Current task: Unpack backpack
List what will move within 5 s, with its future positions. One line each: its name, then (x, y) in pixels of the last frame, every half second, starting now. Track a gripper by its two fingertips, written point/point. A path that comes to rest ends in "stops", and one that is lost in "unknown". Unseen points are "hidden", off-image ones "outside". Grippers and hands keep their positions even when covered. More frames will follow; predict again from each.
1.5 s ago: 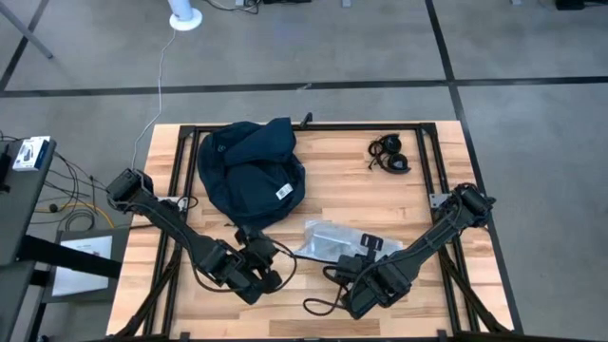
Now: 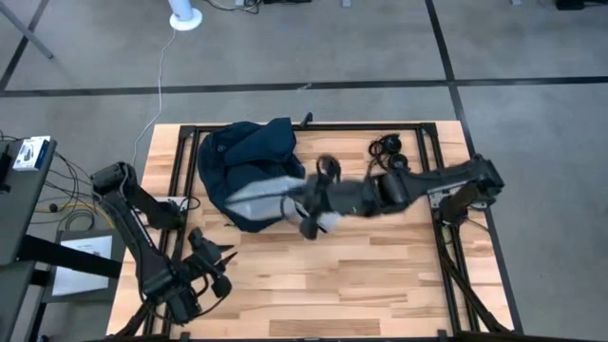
navy blue backpack: (251, 175) (251, 175) (251, 176) (251, 176) (251, 176) (251, 176) (251, 176) (252, 178) (256, 188) (279, 225) (286, 236)
translucent zipper pouch: (281, 203) (259, 177) (262, 183) (265, 197) (265, 197) (265, 197) (265, 196) (268, 197) (282, 206) (314, 241) (324, 258)
left gripper: (235, 246)/(237, 252) (236, 250)/(237, 252) (237, 250)/(237, 252) (237, 251)/(238, 253) (237, 256)/(238, 258) (237, 260)/(238, 262) (237, 260)/(238, 262) (237, 261)/(238, 263) (237, 261)/(238, 263) (238, 259)/(239, 261) (234, 250)/(237, 255)
right gripper: (286, 194)/(286, 191) (258, 154)/(258, 151) (251, 177)/(251, 173) (263, 208)/(262, 199) (267, 222)/(267, 209) (252, 225)/(253, 210) (251, 217)/(252, 206) (255, 217)/(255, 214) (269, 231)/(269, 228) (302, 269)/(302, 266) (317, 256)/(319, 244)

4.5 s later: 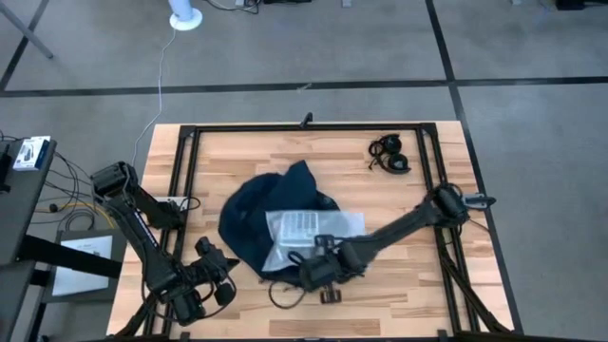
navy blue backpack: (279, 225) (286, 236) stops
translucent zipper pouch: (314, 241) (324, 258) stops
left gripper: (238, 259)/(239, 261) (234, 250)/(237, 255) (246, 250)/(250, 256) (258, 250)/(262, 258) (259, 248)/(264, 257) (259, 242)/(266, 252) (267, 239)/(274, 250) (254, 230)/(262, 239) (261, 232)/(270, 242) (273, 232)/(281, 244) (283, 229)/(289, 240)
right gripper: (302, 269)/(302, 266) (317, 256)/(319, 244) (314, 236)/(316, 223) (311, 216)/(312, 202) (308, 200)/(309, 194) (293, 206)/(293, 202) (285, 200)/(285, 197) (284, 203)/(284, 199) (284, 211)/(284, 207) stops

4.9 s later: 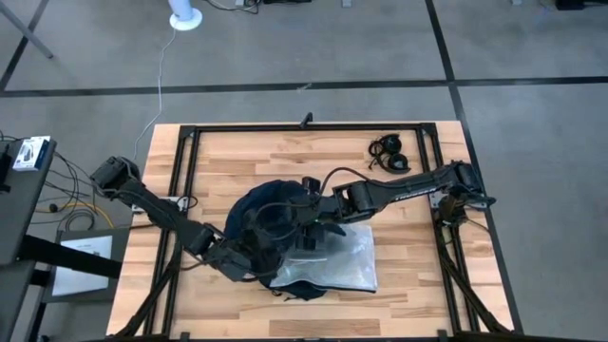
left gripper: (282, 231)/(289, 242) (287, 222)/(292, 229) (286, 214)/(288, 218) (273, 207)/(275, 211) (261, 200)/(262, 203) (257, 198)/(258, 201) (256, 198)/(257, 201) (255, 198)/(256, 201) (257, 201)/(258, 204) stops
right gripper: (283, 213)/(283, 209) (284, 216)/(284, 213) (287, 225)/(287, 220) (295, 241)/(295, 232) (302, 257)/(303, 244) (304, 259)/(305, 244) (304, 257)/(305, 242) (303, 257)/(304, 242) (301, 265)/(301, 252) (296, 269)/(295, 260) (286, 258)/(285, 252)

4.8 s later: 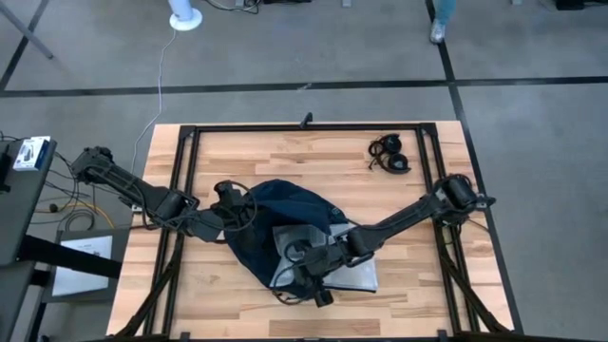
navy blue backpack: (286, 237) (286, 237) (287, 231) (289, 226) (282, 213) (280, 212) (280, 207) (279, 205) (278, 204) (275, 202) (271, 199)
translucent zipper pouch: (324, 258) (319, 256) (315, 247) (312, 239) (305, 217) (306, 212) (301, 208) (299, 207) (297, 208) (292, 205) (288, 200)
left gripper: (258, 202)/(259, 205) (260, 209)/(261, 212) (260, 209)/(261, 212) (260, 209)/(261, 212) (255, 215)/(256, 218) stops
right gripper: (292, 269)/(290, 261) (277, 241)/(277, 237) (275, 238)/(275, 235) (274, 236)/(274, 232) (270, 228)/(270, 225) (271, 229)/(271, 225) (278, 219)/(278, 211) (290, 221)/(291, 210) (288, 219)/(289, 209) (288, 217)/(288, 210) (299, 221)/(299, 215)

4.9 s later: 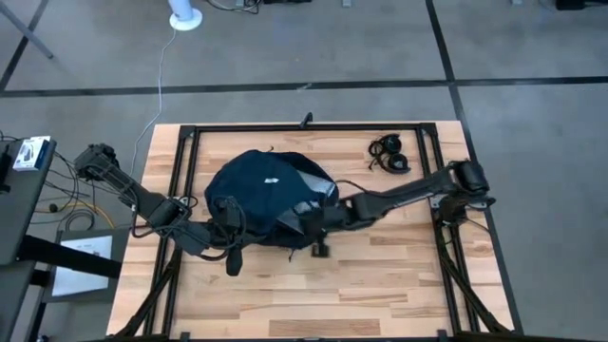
navy blue backpack: (271, 199) (271, 199) (270, 199) (276, 203) (283, 208) (290, 214) (299, 224) (306, 233) stops
translucent zipper pouch: (288, 200) (288, 200) (286, 199) (289, 206) (294, 214) (298, 223) (308, 234) (313, 247) stops
left gripper: (252, 218)/(253, 220) (252, 218)/(253, 220) (252, 218)/(253, 220) (253, 212)/(254, 215) (255, 206)/(256, 208) (257, 199)/(258, 202) (256, 196)/(257, 199) (257, 202)/(258, 205) (255, 217)/(256, 219) stops
right gripper: (295, 220)/(295, 215) (314, 224)/(313, 217) (317, 215)/(316, 211) (319, 222)/(319, 219) (323, 234)/(323, 231) (326, 246)/(327, 244) (338, 260)/(339, 257) (340, 248)/(352, 232) (346, 184)/(352, 167) (359, 164)/(368, 150) (373, 156)/(389, 145)

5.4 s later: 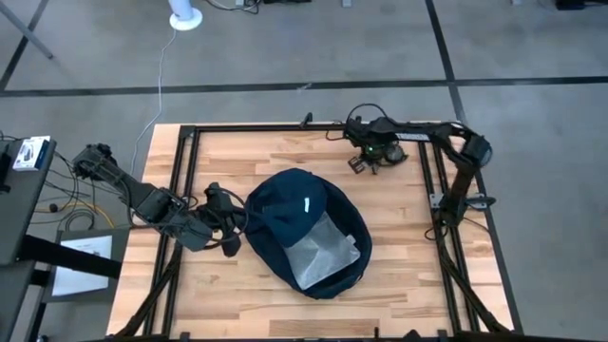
black headphones: (388, 152) (353, 202) (325, 217) (311, 219) (318, 223) (324, 229) (325, 230) (325, 230) (325, 230) (325, 230) hidden
left gripper: (257, 213)/(258, 216) (259, 193)/(260, 196) (261, 183)/(262, 186) (262, 182)/(263, 185) (262, 194)/(263, 197) (269, 206)/(269, 213) (273, 204)/(273, 220) (276, 200)/(276, 215) (281, 204)/(282, 214) (286, 227)/(286, 231) (291, 249)/(292, 253)
right gripper: (377, 153)/(384, 147) (351, 204)/(353, 198) (322, 225)/(325, 219) (299, 230)/(306, 221) (299, 228)/(309, 214) (312, 240)/(321, 229) (319, 258)/(330, 250) (316, 264)/(327, 257) (314, 264)/(323, 254) (320, 247)/(330, 235) (331, 242)/(342, 230)

